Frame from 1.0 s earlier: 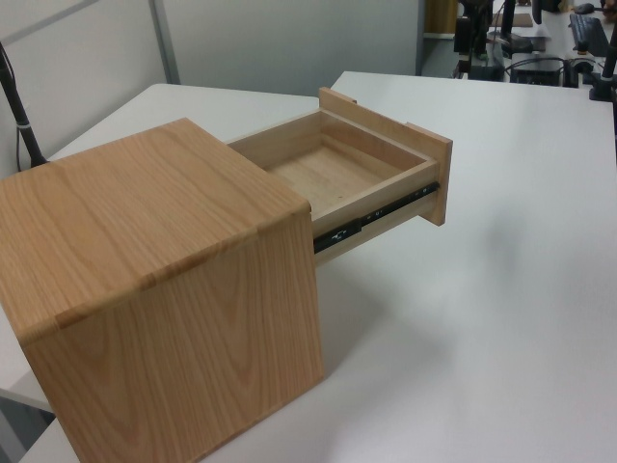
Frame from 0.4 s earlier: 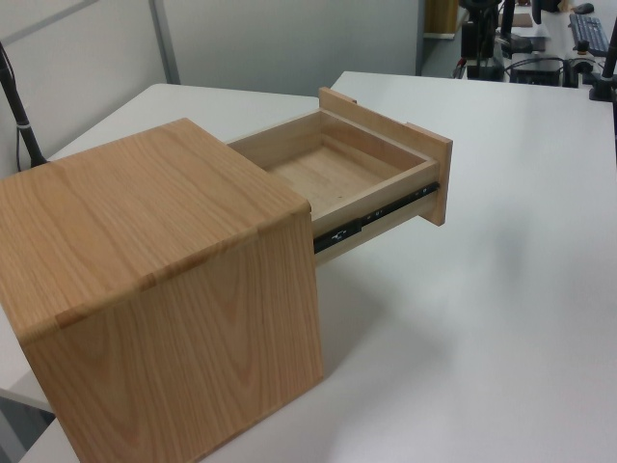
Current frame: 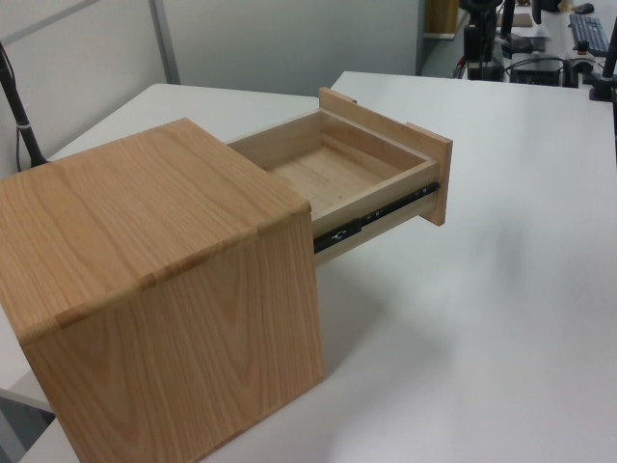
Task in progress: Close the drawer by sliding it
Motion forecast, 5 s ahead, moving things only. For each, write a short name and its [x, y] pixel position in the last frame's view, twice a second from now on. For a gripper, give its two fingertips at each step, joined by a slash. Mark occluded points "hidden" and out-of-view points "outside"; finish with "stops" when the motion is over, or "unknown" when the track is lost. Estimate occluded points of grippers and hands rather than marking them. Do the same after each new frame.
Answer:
wooden drawer: [339, 175] [339, 175] [339, 175] [333, 178] [291, 196] [238, 218] hidden hidden hidden hidden hidden
gripper: [485, 62]/[475, 80] [479, 80]/[484, 83] [442, 111]/[445, 113] [396, 151]/[399, 153] [355, 172]/[356, 172] [311, 203]/[311, 204] [280, 213]/[280, 213] [270, 217]/[271, 218] [290, 188]/[291, 188] [407, 114]/[408, 115] [494, 55]/[496, 63]

